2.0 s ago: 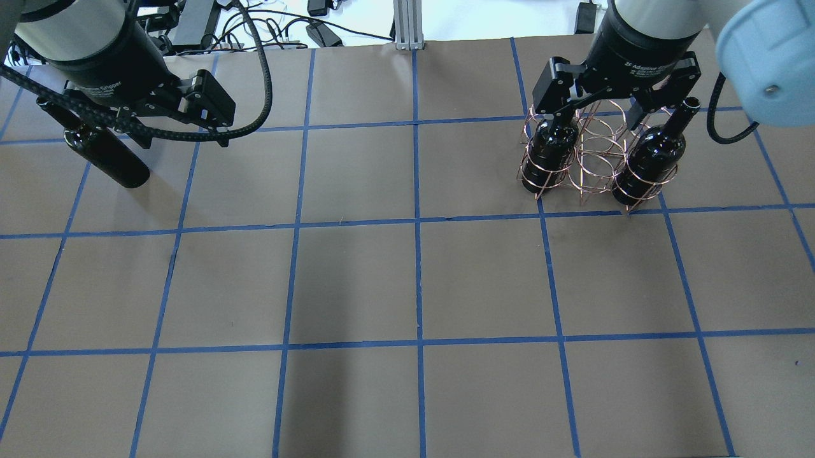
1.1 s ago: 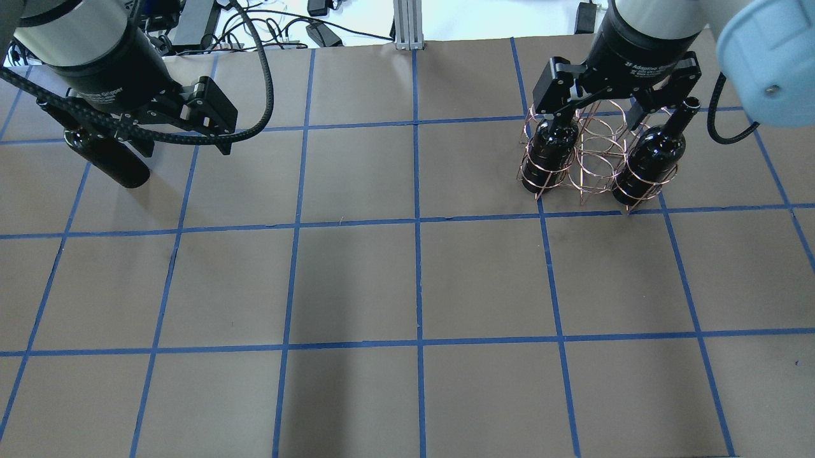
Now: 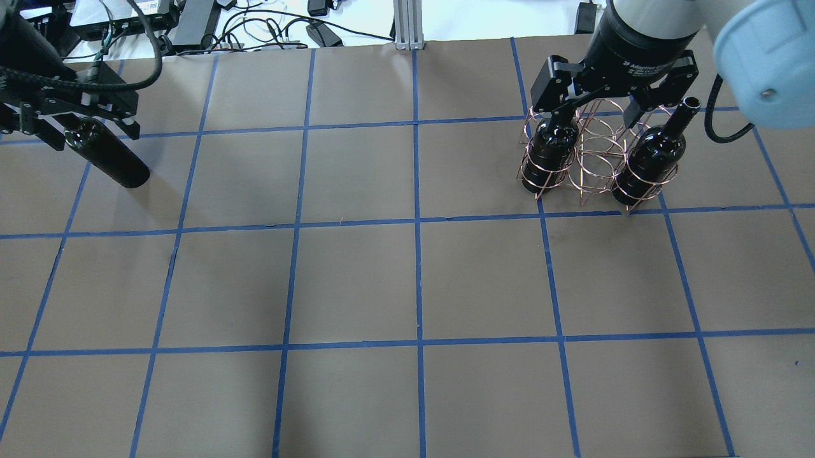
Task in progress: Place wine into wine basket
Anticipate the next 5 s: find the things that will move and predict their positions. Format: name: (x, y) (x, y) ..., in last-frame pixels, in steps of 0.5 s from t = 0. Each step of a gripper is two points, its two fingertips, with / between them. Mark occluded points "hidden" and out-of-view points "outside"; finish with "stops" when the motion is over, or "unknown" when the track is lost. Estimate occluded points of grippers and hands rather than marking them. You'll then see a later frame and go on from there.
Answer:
robot's left gripper: (66, 144)/(135, 134) (22, 128)/(83, 117) (12, 104)/(69, 97) (22, 102)/(75, 98) (21, 115)/(70, 112) (33, 111)/(78, 107) (43, 113)/(76, 109) (45, 113)/(75, 110) (47, 114)/(76, 112) (50, 118)/(76, 115) (57, 120)/(73, 119)

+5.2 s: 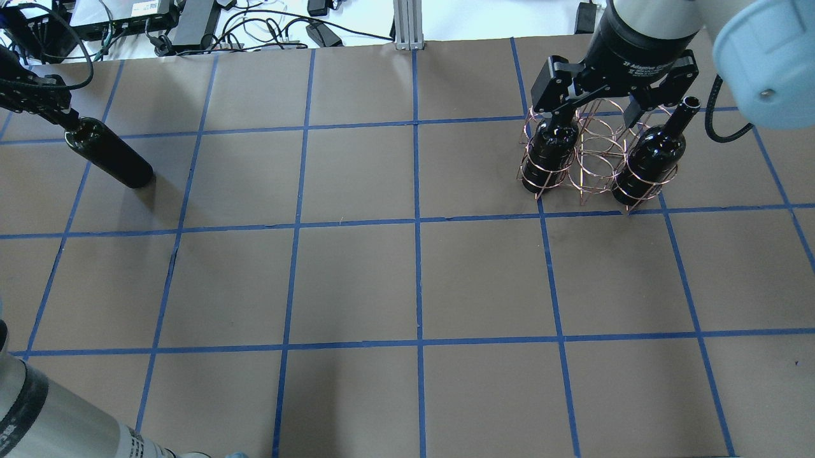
dark wine bottle: (104, 149) (141, 130) (222, 147) (297, 187) (312, 209) (327, 230) (334, 239) (335, 241) (336, 243) stops
robot's left gripper: (58, 118)/(74, 117) (93, 93)/(111, 91) (187, 113)/(206, 107) (275, 164)/(294, 157) (306, 198)/(325, 192) (308, 206)/(327, 200) (311, 210)/(330, 204) (297, 205)/(339, 192) (256, 148)/(315, 131) (179, 114)/(240, 100) (131, 111)/(195, 102)

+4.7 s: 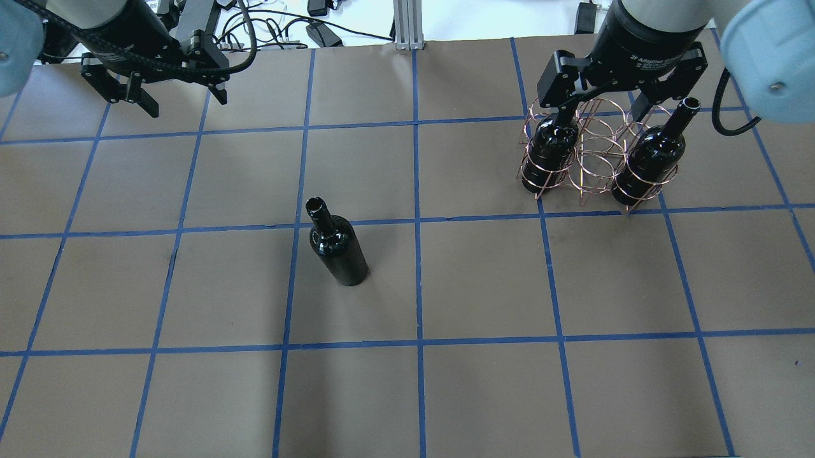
dark wine bottle: (336, 244) (341, 250) (340, 249) (340, 248) (340, 248) (340, 248) (340, 248) (340, 248) (343, 246) (369, 227) (435, 208)
robot's left gripper: (160, 112)/(223, 100) (123, 114)/(187, 104) (113, 122)/(178, 111) (112, 132)/(178, 121) (101, 138)/(166, 125) (83, 141)/(148, 129) (83, 146)/(148, 135) (84, 148)/(149, 137) (86, 150)/(150, 139) (88, 151)/(152, 140) (112, 154)/(176, 146)
robot's right gripper: (557, 118)/(631, 114) (553, 114)/(626, 110) (486, 97)/(556, 99) (350, 142)/(417, 151) (279, 201)/(342, 206) (281, 220)/(338, 218) (294, 231)/(347, 227) (302, 227)/(344, 224) (314, 225)/(334, 224) (321, 211)/(342, 211) (421, 175)/(443, 172)

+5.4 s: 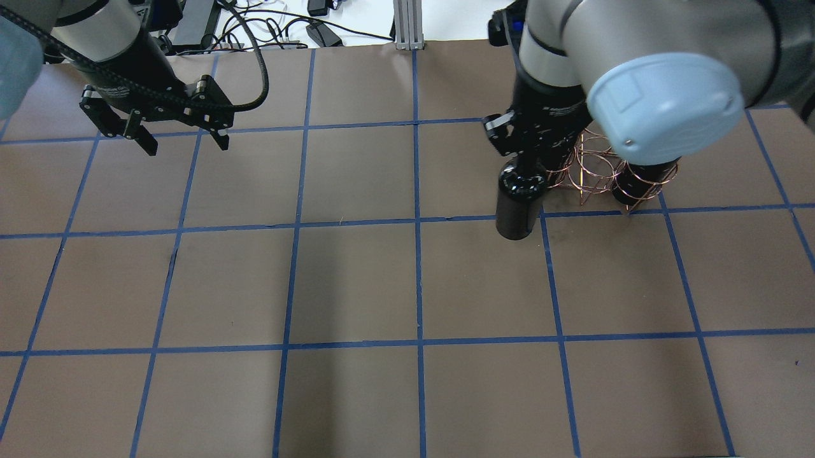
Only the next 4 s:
dark wine bottle: (522, 195) (600, 177) (630, 143) (629, 114) (623, 112) (617, 130) (602, 155) stops
robot's left gripper: (156, 151)/(222, 145) (169, 149)/(237, 144) (169, 144)/(237, 142) (175, 145)/(242, 143) (171, 143)/(239, 142) stops
robot's right gripper: (514, 159)/(536, 154) (613, 138)/(633, 130) (657, 97)/(679, 89) (654, 54)/(676, 45) (644, 64)/(664, 56) (642, 78)/(661, 70) (630, 92)/(661, 79) (623, 78)/(683, 60) (558, 73)/(632, 66)

